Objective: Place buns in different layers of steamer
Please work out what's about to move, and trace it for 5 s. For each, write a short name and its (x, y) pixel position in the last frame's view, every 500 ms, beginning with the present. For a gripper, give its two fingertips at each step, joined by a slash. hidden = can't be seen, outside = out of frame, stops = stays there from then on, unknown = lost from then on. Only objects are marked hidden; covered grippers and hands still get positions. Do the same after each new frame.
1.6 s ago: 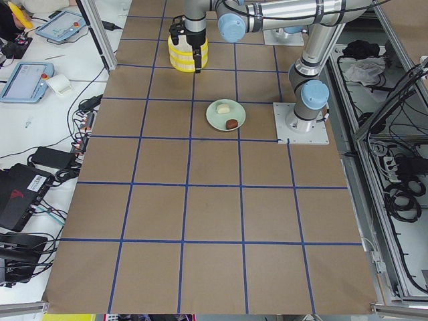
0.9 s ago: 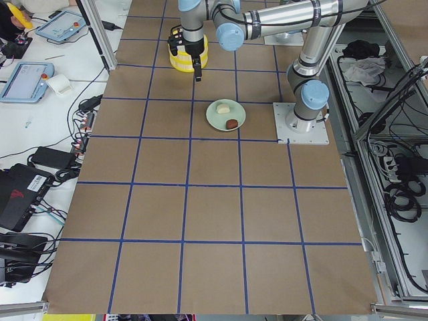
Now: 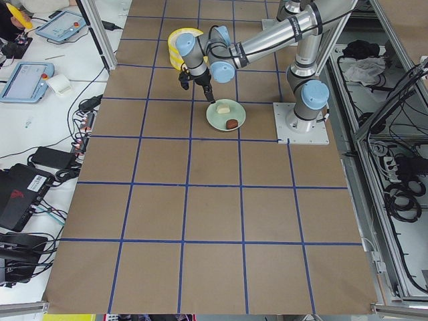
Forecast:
white bun: (223, 108) (223, 108) (223, 108) (223, 108) (223, 108) (223, 108) (223, 108) (223, 108) (223, 108) (218, 103) (211, 95)
robot's left gripper: (213, 102)/(210, 89) (215, 108)/(212, 95) (218, 111)/(214, 98) (219, 112)/(216, 100) (222, 113)/(219, 101) (224, 114)/(222, 103) (224, 114)/(222, 103) (224, 115)/(222, 104) (224, 114)/(222, 104) (224, 112)/(222, 107) (213, 102)/(213, 99)
robot's right gripper: outside outside outside outside outside outside outside outside outside outside (194, 4)/outside

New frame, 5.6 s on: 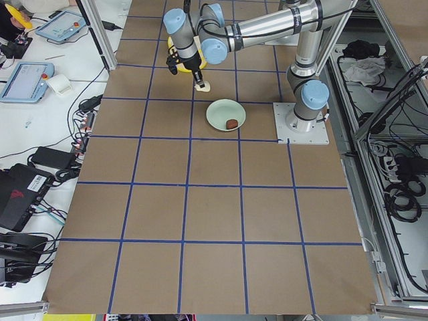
white bun: (203, 86) (202, 85) (201, 85) (200, 84) (200, 83) (198, 80) (192, 70) (189, 57) (188, 48) hidden hidden
yellow steamer layer: (188, 44) (188, 44) (187, 44) (187, 44) (186, 42) (186, 37) (186, 22) hidden hidden hidden (193, 4)
robot's left gripper: (203, 87)/(202, 86) (200, 85)/(200, 84) (201, 85)/(200, 84) (201, 85)/(201, 84) (201, 85)/(201, 84) (199, 83)/(199, 81) (192, 69)/(191, 68) (186, 55)/(186, 53) (187, 44)/(187, 43) (186, 46)/(186, 45) (186, 49)/(186, 45)
robot's right gripper: (187, 24)/(188, 15) (187, 34)/(189, 26) (188, 37)/(189, 29) (188, 36)/(189, 33) (188, 34)/(188, 34) (188, 28)/(188, 27) (187, 11)/(187, 10) outside outside stops

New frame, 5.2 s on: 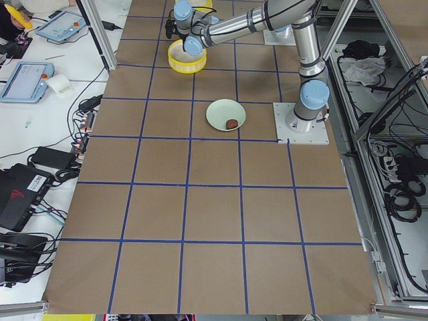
yellow steamer layer: (193, 4) hidden hidden hidden (184, 17) (184, 23) (183, 31) (184, 39) (185, 41) stops
robot's left gripper: (187, 50)/(187, 42) (187, 51)/(187, 38) (187, 46)/(186, 31) (188, 56)/(188, 42) (193, 76)/(191, 62) (203, 95)/(199, 81) (218, 106)/(211, 94) (225, 112)/(217, 102) (228, 120)/(221, 111) (232, 123)/(225, 114) (235, 126)/(228, 118)
robot's right gripper: outside outside outside outside (188, 1)/(189, 0) (186, 18)/(187, 17) (187, 25)/(187, 25) (188, 29)/(189, 28) (189, 32)/(190, 31) stops

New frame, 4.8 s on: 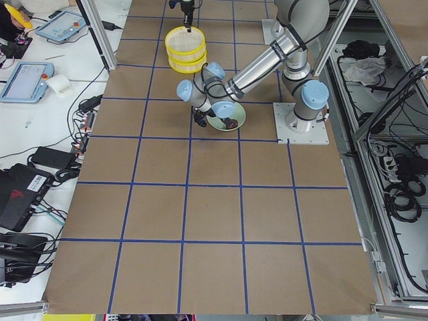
brown bun: (231, 124) (231, 124) (231, 124) (231, 124) (229, 122) (225, 119) (215, 105) (200, 81) (186, 57) hidden hidden
robot's left gripper: (235, 125)/(227, 117) (234, 127)/(228, 120) (232, 128)/(226, 121) (230, 127)/(225, 121) (230, 127)/(225, 121) (225, 123)/(223, 121) (213, 113)/(213, 112) (199, 90)/(198, 89) (185, 60)/(184, 59) (174, 41)/(174, 39) (176, 35)/(175, 33)
robot's right gripper: (190, 33)/(190, 32) (190, 33)/(191, 32) (190, 34)/(191, 32) (188, 32)/(190, 28) (187, 17)/(190, 10) outside outside stops

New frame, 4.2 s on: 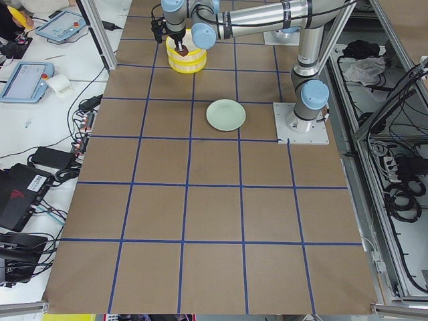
robot's left gripper: (180, 52)/(180, 51) (173, 39)/(173, 38) (177, 33)/(177, 31) (179, 33)/(178, 31) (182, 38)/(177, 29) (180, 42)/(173, 26) (176, 54)/(172, 38) (184, 69)/(180, 54) (191, 74)/(190, 61) (197, 74)/(196, 61) (197, 68)/(196, 54)

